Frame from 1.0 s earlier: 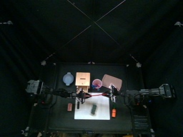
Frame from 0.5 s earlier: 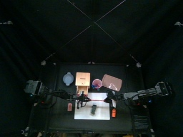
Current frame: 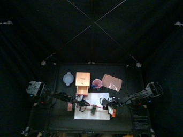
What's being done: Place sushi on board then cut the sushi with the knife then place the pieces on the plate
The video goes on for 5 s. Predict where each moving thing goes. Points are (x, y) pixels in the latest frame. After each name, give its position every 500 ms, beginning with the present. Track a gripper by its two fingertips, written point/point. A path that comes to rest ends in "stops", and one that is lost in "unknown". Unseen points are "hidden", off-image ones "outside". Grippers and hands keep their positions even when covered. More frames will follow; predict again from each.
robot's left gripper: (89, 103)/(89, 105) (90, 104)/(90, 106) (90, 104)/(90, 106) (90, 104)/(89, 106) (89, 103)/(89, 105) (90, 102)/(89, 103) (89, 106)/(88, 108) stops

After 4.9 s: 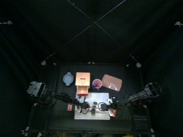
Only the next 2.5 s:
thin red knife: (96, 108) (94, 111) (94, 111) (94, 111) (94, 111) (94, 110)
robot's left gripper: (88, 106)/(88, 107) (87, 111)/(86, 113) (87, 111)/(86, 113) (87, 110)/(87, 111) (87, 110)/(86, 112) (89, 104)/(88, 107)
robot's right gripper: (106, 112)/(106, 110) (106, 115)/(106, 113) (106, 115)/(105, 114) (106, 115)/(105, 114) (105, 115)/(105, 114) (107, 113)/(107, 111)

